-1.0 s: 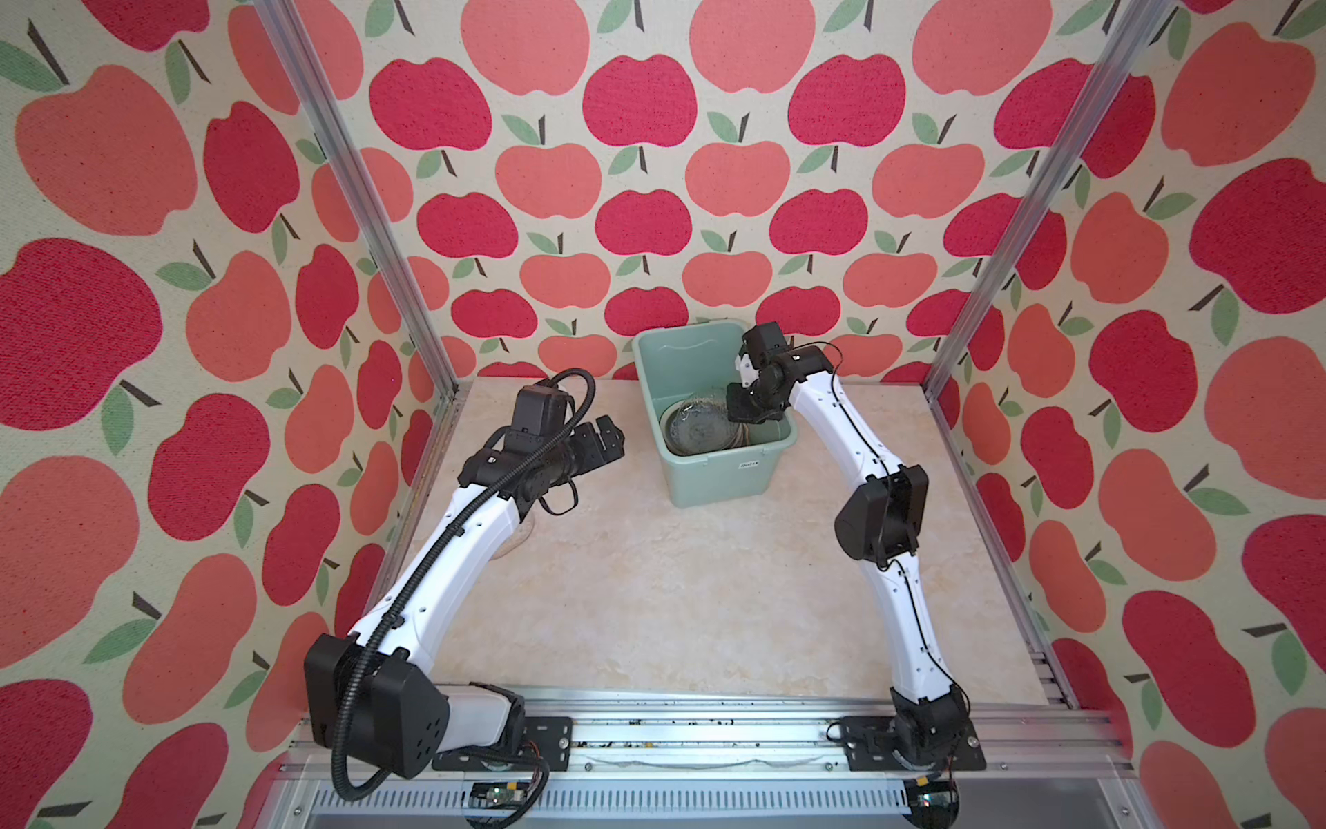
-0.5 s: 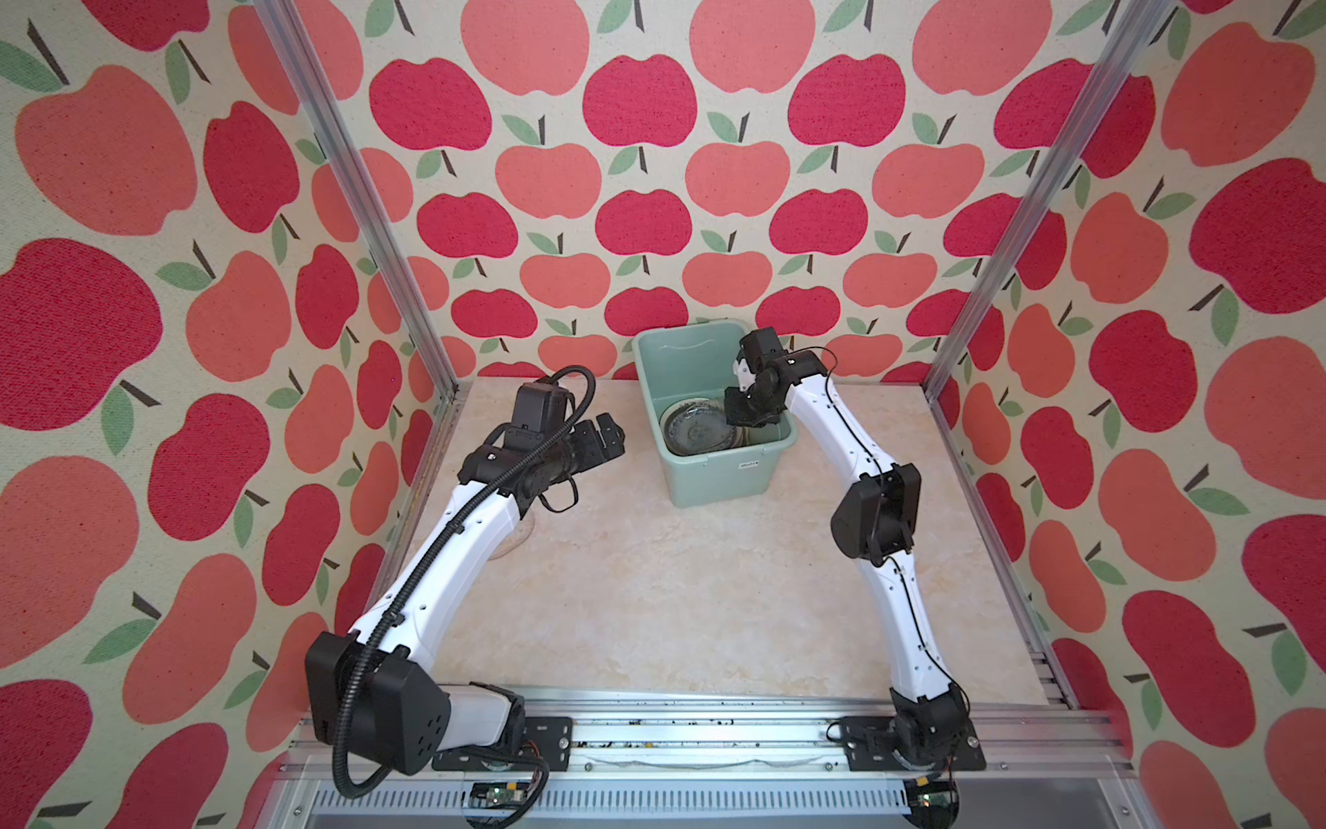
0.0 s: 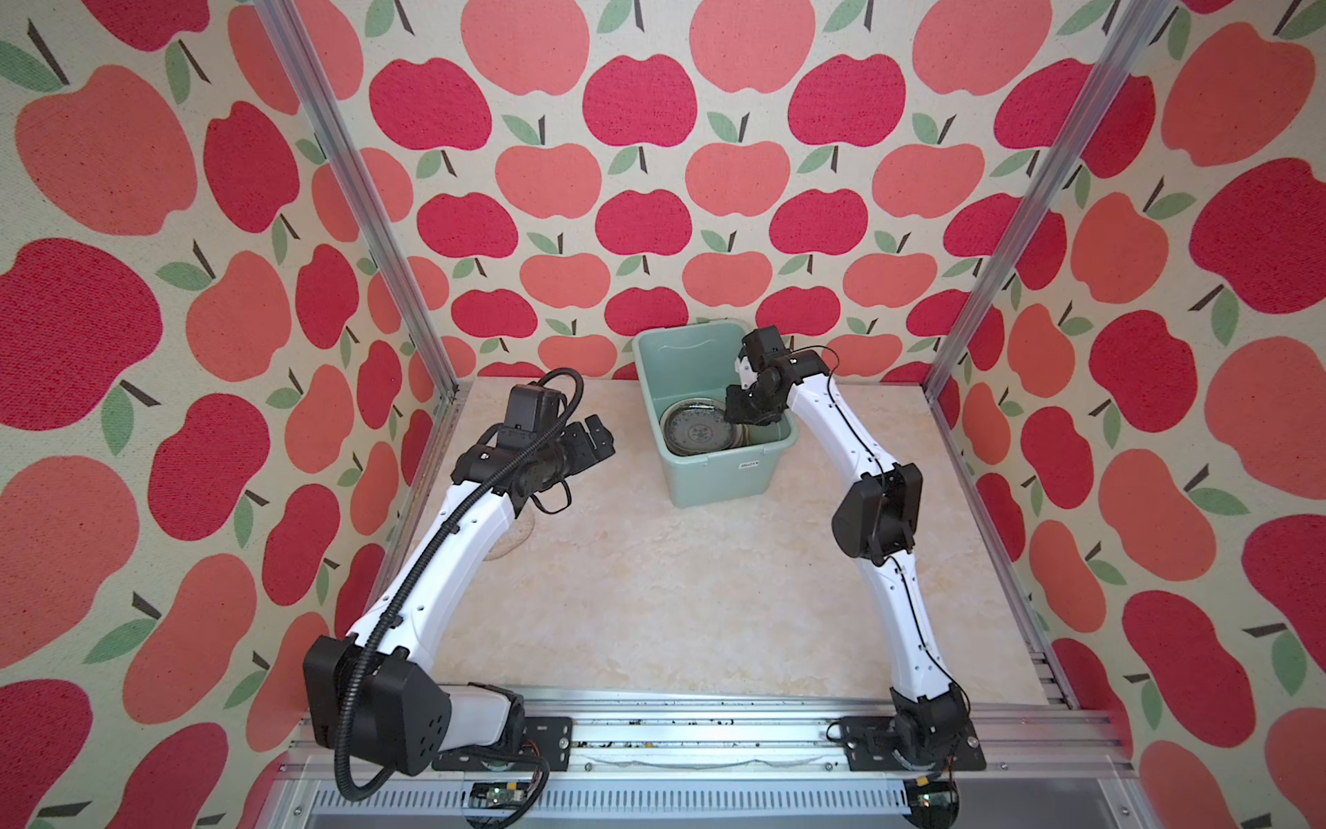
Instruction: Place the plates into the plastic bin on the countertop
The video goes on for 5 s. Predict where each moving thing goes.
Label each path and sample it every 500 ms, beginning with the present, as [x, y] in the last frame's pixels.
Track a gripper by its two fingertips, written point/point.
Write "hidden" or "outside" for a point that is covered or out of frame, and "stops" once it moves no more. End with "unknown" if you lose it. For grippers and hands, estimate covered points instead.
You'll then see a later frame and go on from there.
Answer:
clear glass plate: [495, 524] [495, 524] [495, 524] [495, 524] [495, 523] [495, 521] [499, 512] [526, 487] [615, 448] [650, 451] [663, 444]
left gripper: [599, 417]/[613, 448] [535, 449]/[556, 475] [485, 528]/[474, 551] [476, 532]/[466, 553] [476, 529]/[468, 546] [478, 525]/[472, 536] [483, 514]/[479, 522] [507, 490]/[504, 499] [576, 456]/[576, 464] [607, 459]/[607, 468] [616, 450]/[616, 464]
right gripper: [727, 408]/[733, 423] [723, 382]/[732, 399] [657, 458]/[671, 475] [655, 496]/[675, 513] [649, 502]/[670, 517] [642, 499]/[663, 514] [644, 479]/[662, 494] [659, 439]/[673, 455] [682, 419]/[690, 437] [683, 436]/[690, 449] [692, 434]/[696, 442]

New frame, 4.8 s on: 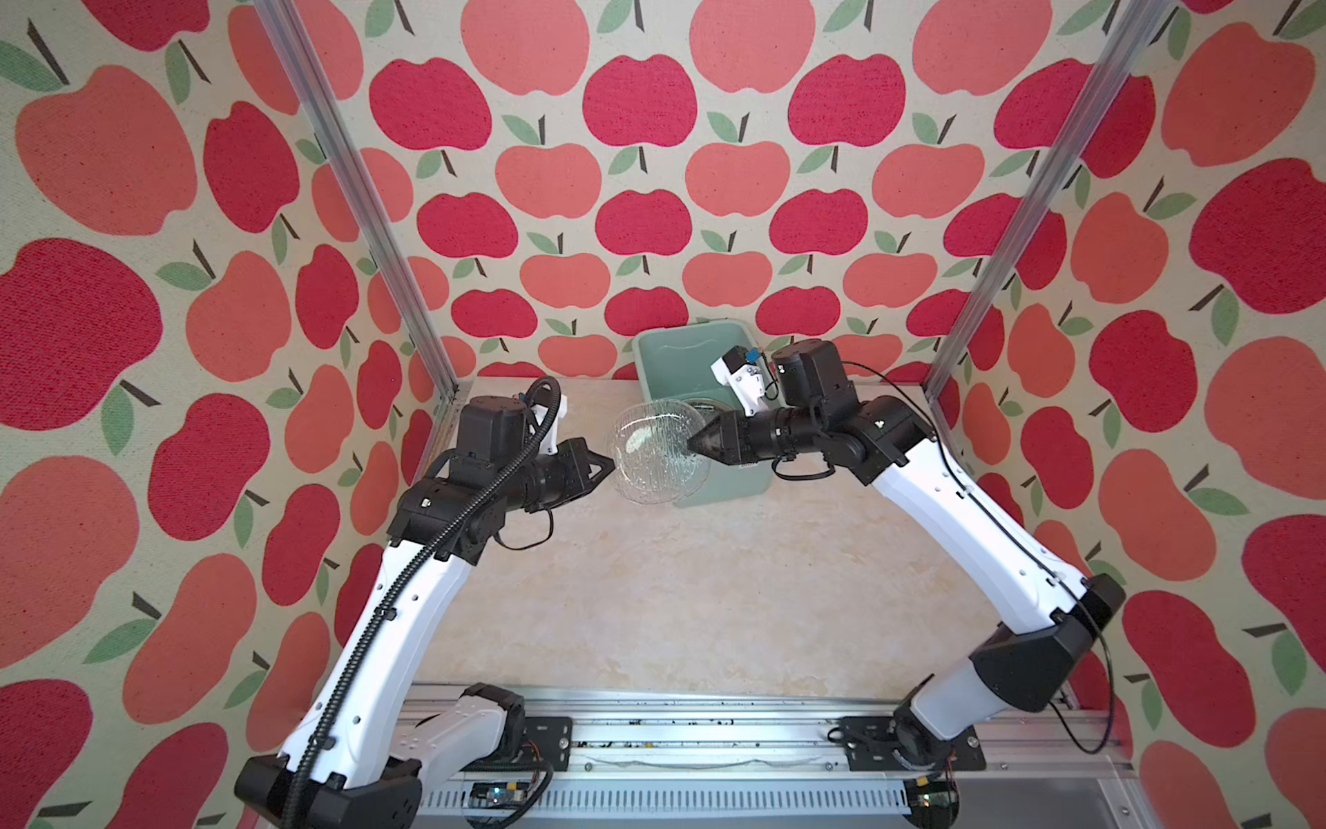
clear glass plate: [661, 452] [665, 431] [709, 385] [705, 409] [702, 424] stops
left gripper: [613, 458]/[613, 470] [620, 437]/[620, 454] [626, 406]/[620, 435] [631, 396]/[631, 426] [636, 389]/[640, 419] [636, 386]/[641, 417] [595, 388]/[602, 422] [468, 456]/[485, 481] [472, 510]/[491, 533] [491, 502]/[508, 524] [515, 499]/[528, 524]
right gripper: [688, 441]/[692, 450] [698, 423]/[702, 431] [742, 375]/[744, 383] [735, 396]/[739, 404] [730, 410]/[735, 418] [725, 410]/[733, 420] [740, 383]/[752, 402] [814, 388]/[827, 423] [885, 497]/[885, 533] [866, 504]/[866, 539] [856, 498]/[855, 531]

